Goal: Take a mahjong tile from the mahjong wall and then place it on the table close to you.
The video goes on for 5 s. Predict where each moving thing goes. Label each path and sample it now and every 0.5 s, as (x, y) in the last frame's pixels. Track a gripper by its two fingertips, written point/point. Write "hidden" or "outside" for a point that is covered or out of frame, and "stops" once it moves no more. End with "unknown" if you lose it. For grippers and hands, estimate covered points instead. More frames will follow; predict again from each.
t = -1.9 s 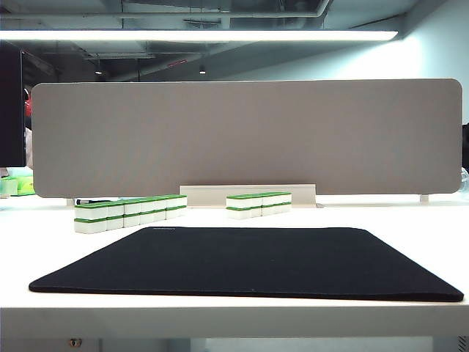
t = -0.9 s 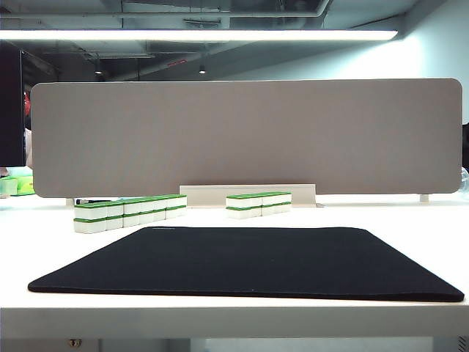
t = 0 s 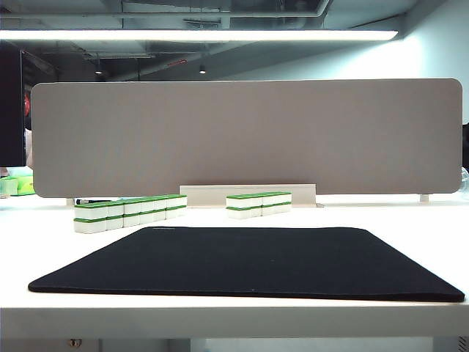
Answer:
robot's left gripper: outside outside outside outside outside outside (10, 89)/(10, 89) (30, 94)/(30, 94) (62, 103)/(62, 103) (84, 120)/(84, 120) (85, 150)/(85, 150)
robot's right gripper: outside outside outside outside outside (446, 26)/(446, 26) (393, 35)/(393, 35) (381, 42)/(381, 42) (381, 42)/(381, 42) (382, 49)/(382, 49) (382, 49)/(382, 49)

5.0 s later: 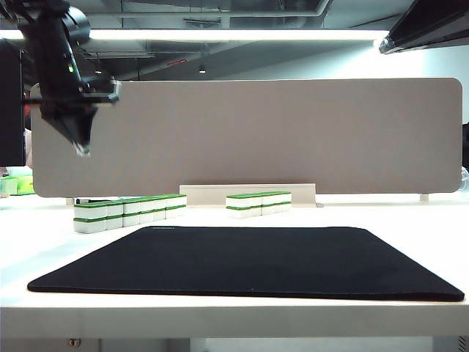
stack of two green-white mahjong tiles: (90, 219) (90, 219) (90, 219) (90, 219) (90, 219) (90, 219) (90, 219) (89, 219) (102, 192) (187, 175) (270, 188)
robot's left gripper: (86, 153)/(86, 153) (64, 168)/(104, 167) (78, 188)/(109, 192) (71, 213)/(101, 221) (76, 213)/(106, 221) (75, 223)/(105, 232) (82, 226)/(101, 231) (85, 227)/(99, 230) (91, 204)/(108, 204) (185, 186)/(198, 183) (272, 195)/(283, 196)

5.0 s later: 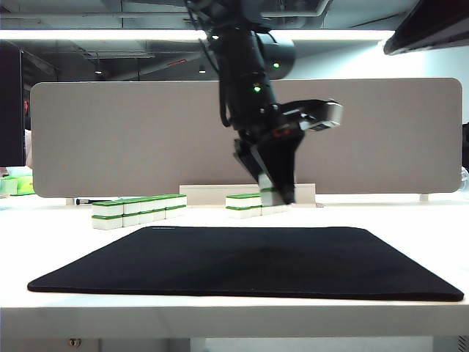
stack of two green-white mahjong tiles: (276, 188) (307, 221) (317, 234) (313, 233) stops
robot's left gripper: (276, 198)/(287, 199) (319, 241)/(331, 249) (315, 242)/(337, 255) (306, 245)/(332, 260) (268, 237)/(294, 257) (224, 161)/(250, 167) (144, 113)/(172, 119) (89, 128)/(121, 134) (92, 178)/(122, 183) (94, 197)/(124, 203) (95, 212)/(124, 218)
robot's right gripper: (387, 51)/(387, 51) (407, 32)/(407, 32) (407, 32)/(407, 32) (407, 32)/(407, 32) (407, 32)/(407, 32) (407, 32)/(407, 32) (408, 34)/(408, 34) (408, 37)/(408, 37) (409, 40)/(409, 40) stops

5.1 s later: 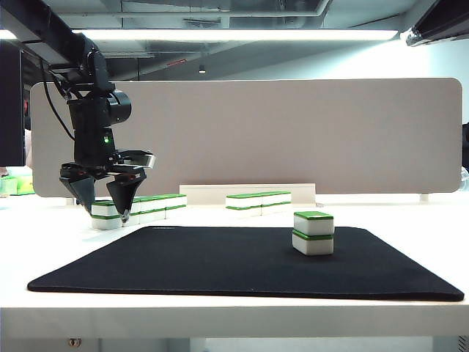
stack of two green-white mahjong tiles: (108, 216) (108, 216) (107, 216) (104, 216) (103, 206) (136, 181) (196, 182) (238, 214) (265, 226) (271, 233) (270, 235)
robot's left gripper: (95, 214)/(124, 221) (97, 221)/(123, 226) (93, 225)/(114, 228) (96, 226)/(111, 227) (87, 223)/(103, 224) (122, 194)/(137, 193) (186, 195)/(197, 196) (222, 221)/(233, 223) (258, 240)/(270, 244) (263, 250)/(275, 254) (257, 250)/(277, 256)

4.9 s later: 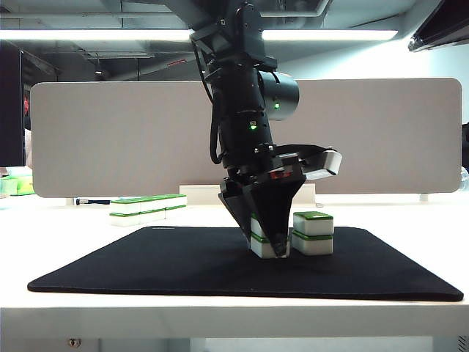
robot's left gripper: (259, 250)/(278, 255) (224, 249)/(247, 260) (212, 147)/(223, 145) (202, 11)/(204, 9) outside outside (156, 20)/(159, 20) (70, 38)/(74, 37) outside outside outside

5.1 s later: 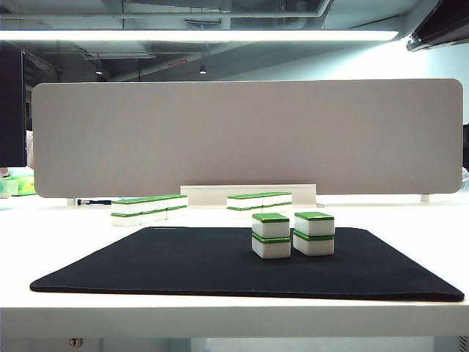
robot's right gripper: (410, 46)/(410, 46) (410, 46)/(410, 46) (410, 46)/(410, 46) (410, 46)/(410, 46) (410, 46)/(410, 46) (410, 46)/(410, 46) (437, 39)/(437, 39) outside outside outside outside

